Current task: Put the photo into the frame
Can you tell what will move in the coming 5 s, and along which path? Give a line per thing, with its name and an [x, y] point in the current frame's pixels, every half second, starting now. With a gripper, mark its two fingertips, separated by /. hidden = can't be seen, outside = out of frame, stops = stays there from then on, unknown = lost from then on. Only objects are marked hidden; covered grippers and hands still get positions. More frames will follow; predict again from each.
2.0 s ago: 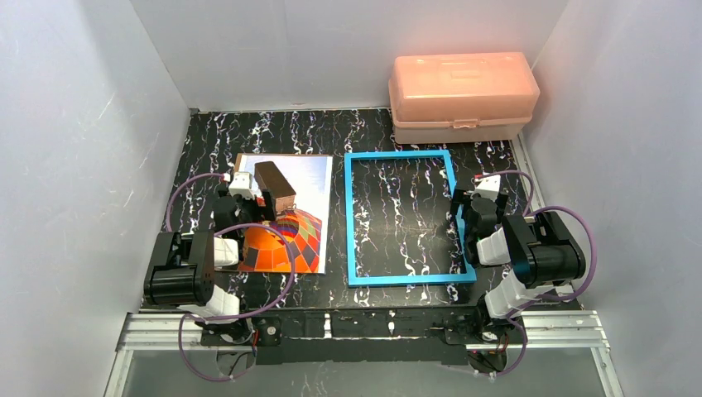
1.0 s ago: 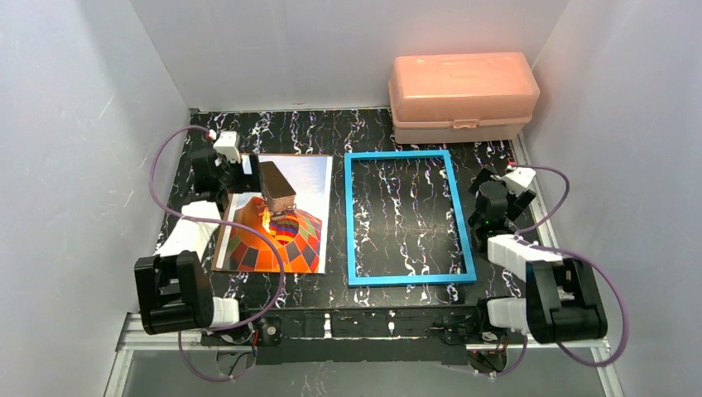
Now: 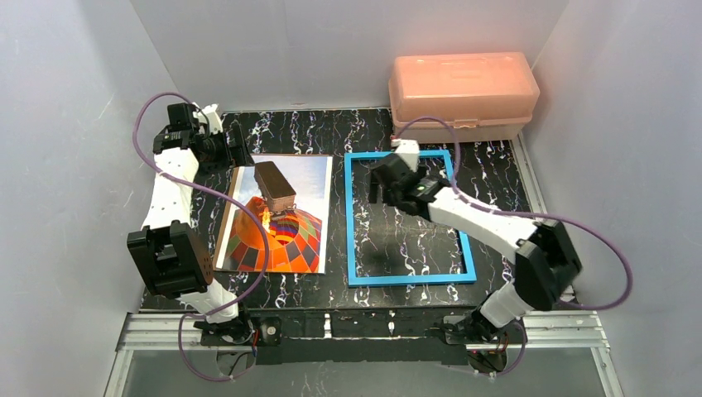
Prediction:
blue wooden picture frame: [404, 215] [404, 215] [404, 215] [382, 202] [356, 187] [318, 166] [292, 154] [285, 150] [292, 152] [316, 166] [328, 181]
robot's left gripper: [225, 170]/[253, 162] [226, 175]/[253, 168] [226, 178]/[254, 171] [230, 180]/[257, 173] [244, 189]/[267, 179] [266, 193]/[282, 181] [282, 191]/[297, 180] [289, 190]/[297, 184] [290, 194]/[293, 192] [279, 196]/[283, 195] [275, 200]/[279, 200]
robot's right gripper: [377, 193]/[408, 195] [341, 218]/[371, 212] [341, 220]/[358, 216] [340, 213]/[347, 212] [313, 183]/[320, 183] [293, 138]/[297, 142] [289, 111]/[289, 117] [284, 108]/[283, 115] [288, 111]/[287, 118] [334, 130]/[340, 140] [361, 174]/[367, 177]

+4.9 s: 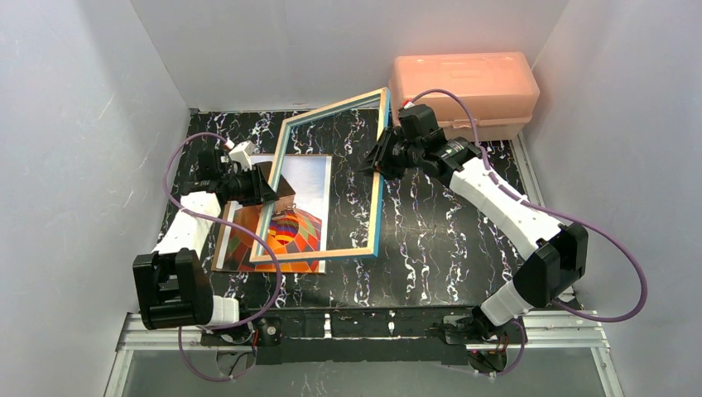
blue wooden picture frame: [324, 179] [345, 191] [366, 203] [381, 214] [385, 218] [389, 226] [393, 231] [393, 229] [396, 216] [397, 211] [398, 206]
robot's left gripper: [275, 197]/[278, 197] [280, 212]/[288, 211] [280, 212]/[289, 212] [267, 218]/[277, 219] [249, 221]/[258, 223] [246, 218]/[254, 220] [247, 218]/[254, 220] [243, 218]/[249, 219] [234, 210]/[243, 212] [221, 193]/[241, 194] [219, 196]/[239, 197]
robot's right gripper: [357, 168]/[363, 172] [372, 186]/[378, 189] [393, 187]/[398, 191] [413, 202]/[419, 205] [420, 213]/[428, 216] [436, 222]/[448, 224] [444, 222]/[457, 222] [444, 219]/[453, 219] [448, 203]/[453, 203] [449, 193]/[463, 192] [384, 183]/[411, 181]

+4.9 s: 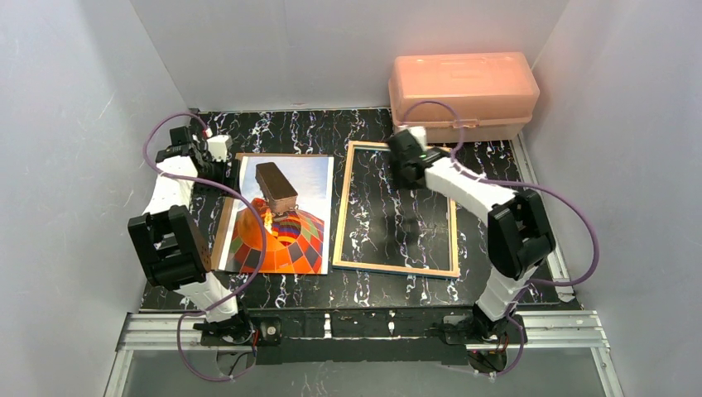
robot's left gripper: [219, 195]/[239, 196] [210, 201]/[232, 200] [210, 203]/[232, 201] [210, 204]/[231, 202] [204, 202]/[218, 201] [209, 206]/[222, 204] [213, 207]/[226, 206] [215, 206]/[227, 205] stops
robot's right gripper: [403, 186]/[430, 184] [332, 204]/[353, 201] [342, 219]/[359, 216] [332, 207]/[357, 205] [304, 197]/[330, 196] [312, 198]/[339, 201] [303, 197]/[328, 203] [303, 196]/[326, 205] [297, 185]/[318, 196] [286, 184]/[302, 195] [290, 184]/[302, 196]

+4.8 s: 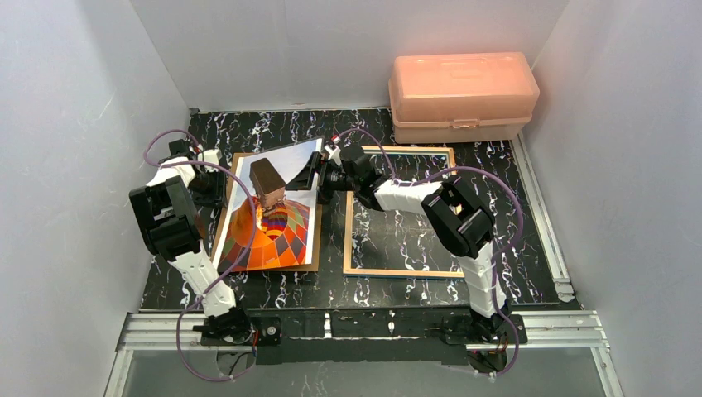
blue wooden picture frame: [405, 208] [405, 208] [405, 208] [405, 208] [405, 208] [405, 208] [405, 208] [405, 208] [402, 208] [392, 210] [389, 211]
clear plastic sheet: [272, 204] [274, 201] [283, 197] [323, 186] [363, 176] [395, 171] [415, 178] [426, 184] [418, 186] [407, 188] [394, 184]
robot's left gripper: [218, 206]/[227, 205] [221, 207]/[230, 206] [223, 209]/[231, 208] [225, 211]/[235, 209] [231, 206]/[243, 204] [243, 185]/[261, 186] [323, 196]/[343, 202] [343, 209]/[357, 213] [342, 208]/[351, 211] [332, 207]/[340, 210] [315, 207]/[335, 212]
robot's right gripper: [286, 186]/[299, 197] [297, 179]/[304, 188] [312, 179]/[314, 181] [327, 171]/[327, 171] [376, 144]/[377, 144] [414, 153]/[415, 153] [439, 161]/[439, 161] [447, 171]/[447, 171] [439, 174]/[439, 174] [431, 173]/[431, 173] [420, 169]/[420, 169]

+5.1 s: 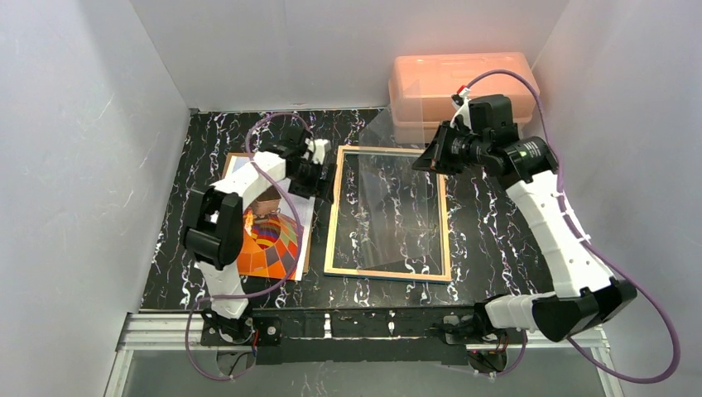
clear plastic sheet: [391, 182] [372, 184] [387, 200] [387, 201] [383, 194] [381, 186] [379, 177] [378, 183] [379, 191] stops
robot's left gripper: [312, 198]/[333, 201] [301, 185]/[321, 185] [301, 197]/[318, 197] [312, 207]/[322, 207] [319, 212]/[325, 212] stops
robot's right gripper: [413, 165]/[414, 165] [405, 169]/[405, 169] [422, 190]/[422, 190] [423, 191]/[424, 191] [423, 183]/[423, 183] [415, 173]/[416, 174] [413, 163]/[413, 163] [412, 174]/[412, 174] [413, 180]/[413, 180] stops

